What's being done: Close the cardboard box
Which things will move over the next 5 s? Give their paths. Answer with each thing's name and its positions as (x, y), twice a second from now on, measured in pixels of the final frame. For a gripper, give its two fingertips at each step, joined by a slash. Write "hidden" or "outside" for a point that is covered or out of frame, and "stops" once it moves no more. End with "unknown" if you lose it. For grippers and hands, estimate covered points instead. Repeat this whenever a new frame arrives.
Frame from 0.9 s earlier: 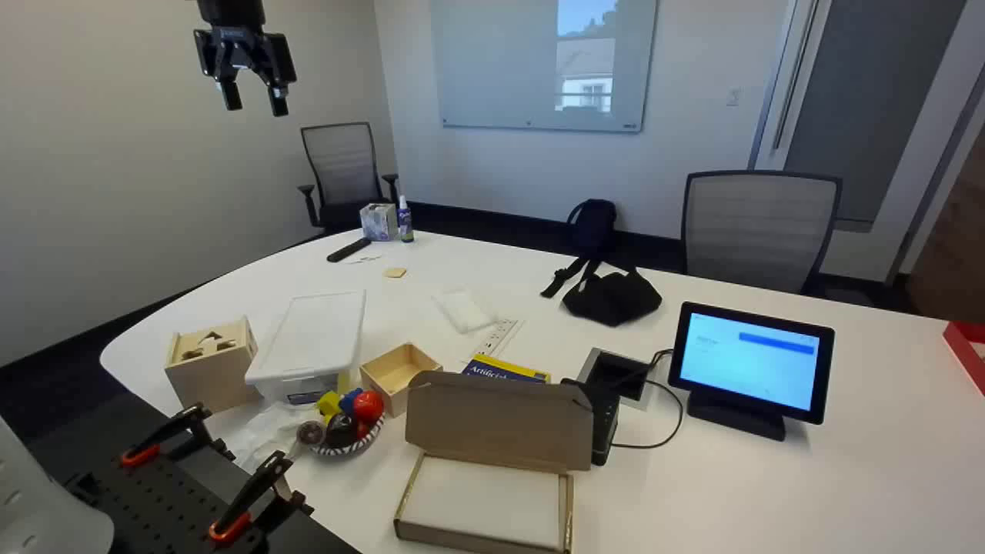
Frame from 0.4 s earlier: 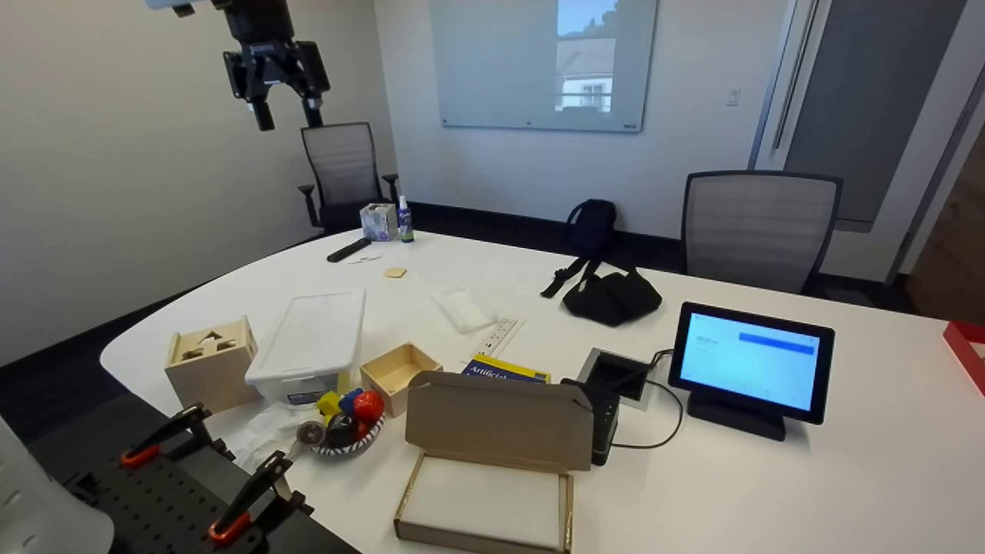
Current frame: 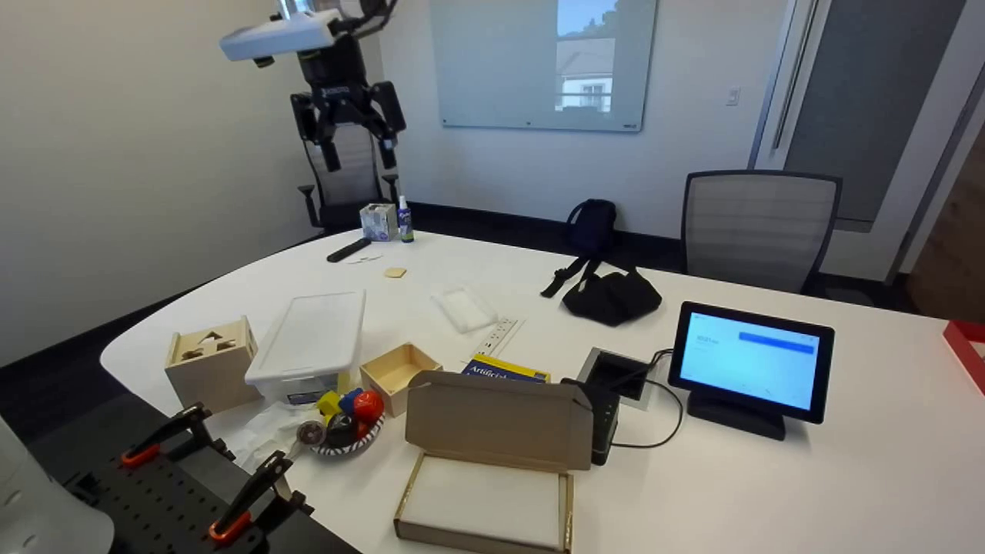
brown cardboard box: (491, 466) (491, 466) (491, 466) (491, 466) (491, 466) (491, 467) (491, 471) (489, 482) (485, 497) (483, 504) (487, 506)
gripper: (389, 166)/(338, 170) (458, 234)/(407, 235) (486, 289)/(439, 286) (505, 341)/(457, 335) (514, 366)/(469, 358) (512, 394)/(467, 386) (503, 402)/(455, 391) (486, 411)/(437, 396) (462, 455)/(412, 438) (471, 478)/(422, 462) (469, 493)/(424, 476)

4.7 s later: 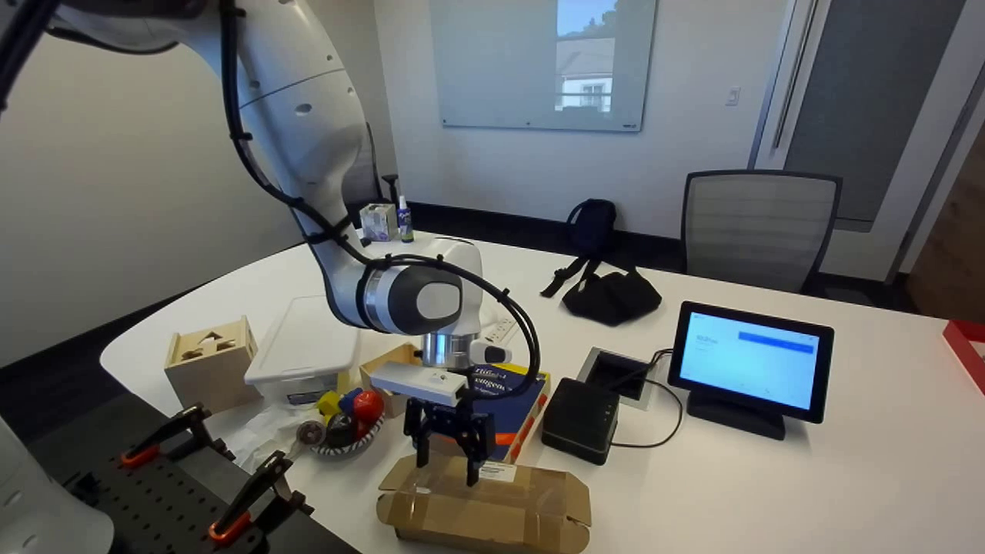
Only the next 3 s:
gripper: (472, 481)/(426, 466) (470, 497)/(427, 481) (483, 502)/(442, 484) (483, 503)/(442, 486) (487, 482)/(443, 467) (477, 396)/(431, 386) (440, 301)/(392, 297)

